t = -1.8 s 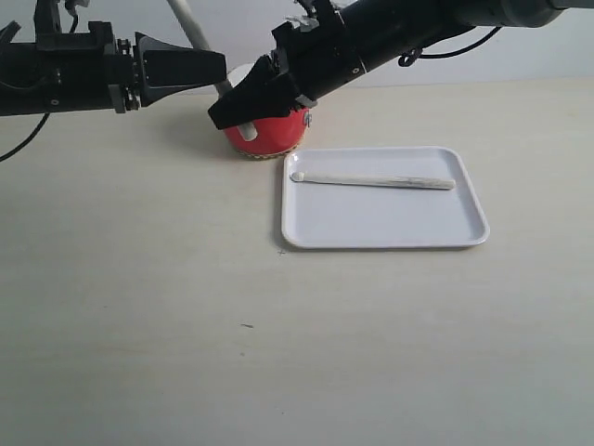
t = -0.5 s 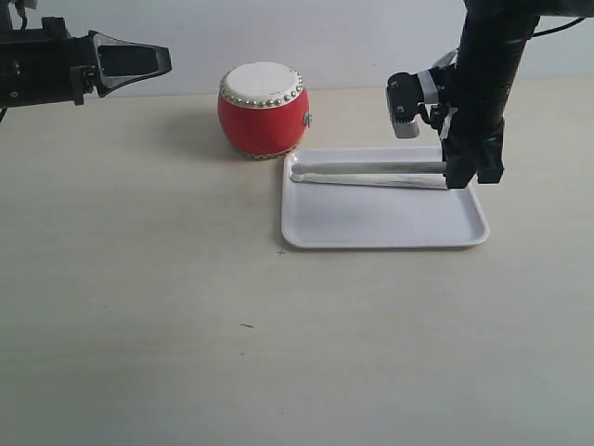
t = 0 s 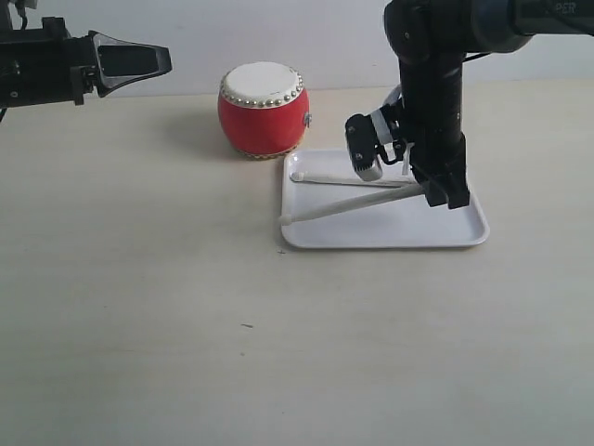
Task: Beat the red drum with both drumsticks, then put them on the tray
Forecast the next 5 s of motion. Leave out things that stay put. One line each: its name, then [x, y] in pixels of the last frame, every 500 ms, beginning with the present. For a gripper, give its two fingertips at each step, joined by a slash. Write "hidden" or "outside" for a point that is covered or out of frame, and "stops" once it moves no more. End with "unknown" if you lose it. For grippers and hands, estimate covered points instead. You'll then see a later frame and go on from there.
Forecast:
white wooden drumstick: [369, 201] [374, 198] [380, 215] [380, 216] [378, 220] stops
robot's left gripper: [174, 60]/[174, 60] [174, 59]/[174, 59] [174, 59]/[174, 59] [174, 59]/[174, 59] [174, 59]/[174, 59] [174, 59]/[174, 59] [173, 61]/[173, 61] [163, 70]/[163, 70] [103, 70]/[104, 70] [198, 32]/[199, 33] [194, 41]/[195, 41]
robot's right gripper: [440, 205]/[435, 195] [446, 201]/[443, 191] [448, 227]/[445, 218] [447, 232]/[444, 220] [447, 236]/[441, 210] [423, 191]/[422, 162] [394, 147]/[395, 146] [369, 110]/[370, 109] [365, 88]/[365, 88] stops

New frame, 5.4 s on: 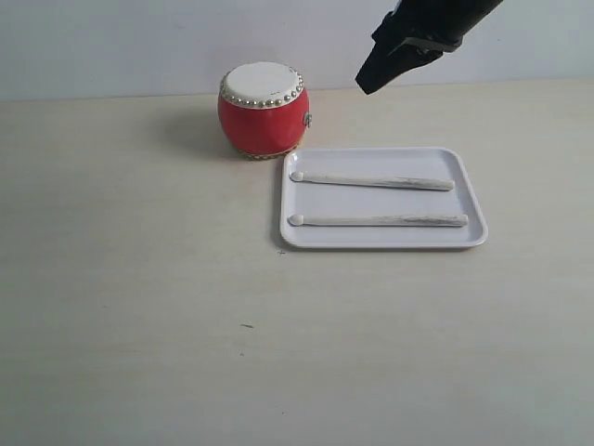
robot's right gripper: [359, 87]/[359, 87] [358, 86]/[358, 86] [358, 86]/[358, 86] [358, 86]/[358, 86] [358, 86]/[358, 86] [358, 86]/[358, 86] [358, 86]/[358, 86] [357, 86]/[357, 86] [371, 6]/[371, 6] outside outside

